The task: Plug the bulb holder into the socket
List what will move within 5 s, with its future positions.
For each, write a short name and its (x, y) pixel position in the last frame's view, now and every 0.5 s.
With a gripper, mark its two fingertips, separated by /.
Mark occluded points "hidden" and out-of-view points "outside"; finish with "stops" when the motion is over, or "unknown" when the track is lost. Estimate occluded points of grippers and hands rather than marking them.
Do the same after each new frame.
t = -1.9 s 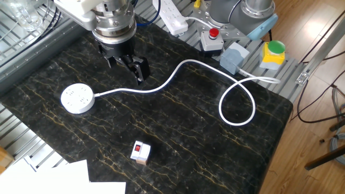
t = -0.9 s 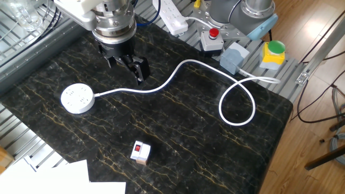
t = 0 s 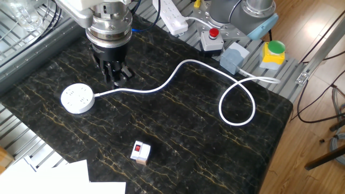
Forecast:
black two-finger gripper: (109, 82)/(115, 86) (108, 84)/(112, 86) (112, 90)/(114, 92) (121, 103)/(124, 105) (128, 109)/(131, 110) (135, 113)/(138, 114) (132, 111)/(135, 112) (130, 107)/(134, 107) (122, 107)/(125, 105) (136, 125)/(138, 122) (137, 128)/(139, 125)

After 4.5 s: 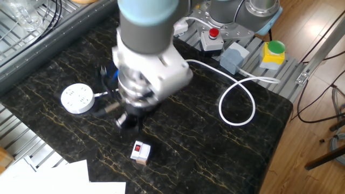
black two-finger gripper: (136, 125)/(138, 122) (137, 128)/(139, 125) (137, 131)/(139, 128) (139, 133)/(140, 130) (139, 144)/(142, 136) (137, 153)/(143, 135) (136, 155)/(144, 134) (136, 155)/(144, 134) (137, 156)/(144, 134) stops

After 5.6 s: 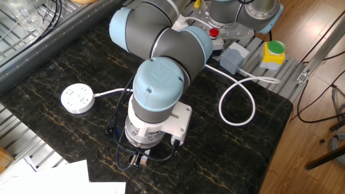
white bulb holder with red switch: (141, 151) (141, 151) (141, 151) (140, 151) (133, 149) (114, 138) (114, 146) (111, 146) (103, 135) (95, 125) (94, 124)
black two-finger gripper: (136, 158)/(142, 140) (136, 157)/(141, 142) (136, 157)/(141, 143) (135, 157)/(140, 143) (128, 154)/(134, 140) (107, 142)/(118, 131) (106, 141)/(123, 143) (104, 140)/(120, 146) (97, 129)/(112, 137) (91, 119)/(104, 128) (90, 118)/(103, 127)

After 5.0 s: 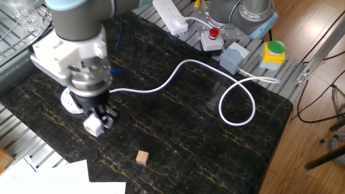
white bulb holder with red switch: (94, 124) (77, 105) (75, 101) (69, 95) (64, 83) (66, 77) (70, 78) (72, 79) stops
black two-finger gripper: (90, 118)/(103, 127) (73, 99)/(85, 109) (71, 96)/(84, 105) (66, 90)/(79, 100) (61, 78)/(74, 88) (63, 72)/(75, 81) (66, 74)/(79, 82) (69, 75)/(82, 83) stops

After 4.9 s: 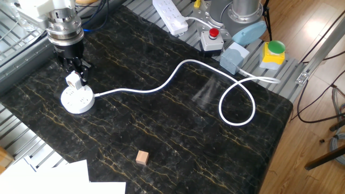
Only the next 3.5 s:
white bulb holder with red switch: (74, 80) (73, 81) (71, 86) (70, 87) stops
round white power socket with cord: (78, 98) (76, 100) (73, 102) stops
black two-finger gripper: (71, 77)/(84, 85) (70, 78)/(82, 86) (67, 81)/(81, 91) (66, 83)/(80, 92) (62, 81)/(79, 93) (54, 76)/(76, 89) (65, 78)/(77, 88) (75, 87)/(81, 93)

